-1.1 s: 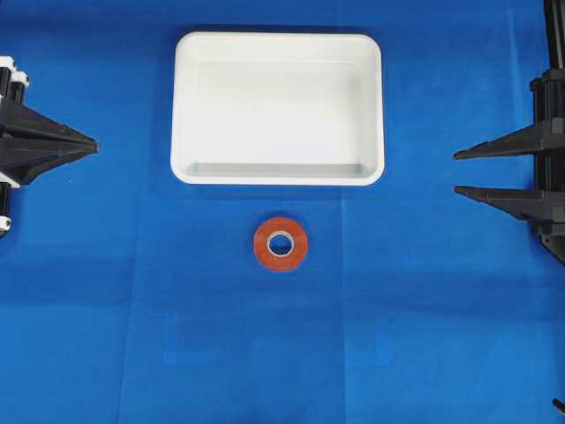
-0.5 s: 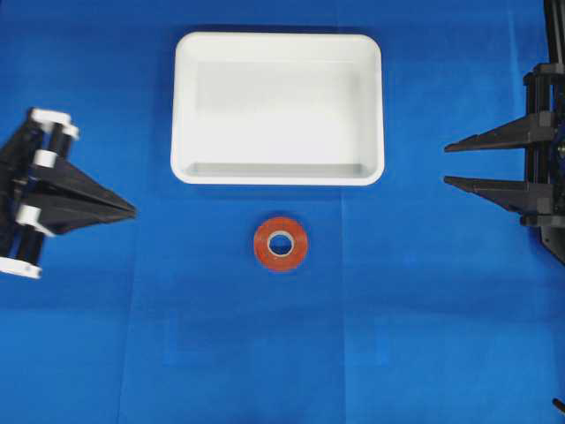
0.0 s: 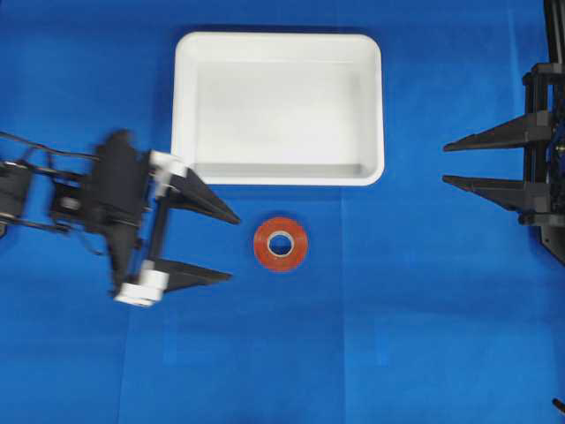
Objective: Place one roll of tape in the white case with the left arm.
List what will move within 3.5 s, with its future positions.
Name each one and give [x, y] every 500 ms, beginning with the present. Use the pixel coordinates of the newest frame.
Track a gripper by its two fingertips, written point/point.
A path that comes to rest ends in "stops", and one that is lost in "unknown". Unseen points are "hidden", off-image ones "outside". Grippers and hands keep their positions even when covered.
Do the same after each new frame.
orange tape roll: [281, 244] [281, 244] [281, 244] [277, 242] [278, 177] [271, 108] stops
left gripper: [239, 222]/[232, 276] [281, 217]/[282, 295] [282, 212]/[283, 290] [275, 218]/[277, 266] [275, 153]/[281, 202] [265, 85]/[277, 131] [260, 84]/[273, 133] [245, 71]/[264, 126]
right gripper: [443, 148]/[442, 178] [441, 151]/[441, 180] [440, 152]/[439, 181] [438, 153]/[437, 182] [437, 154]/[436, 183] [434, 156]/[433, 184] stops

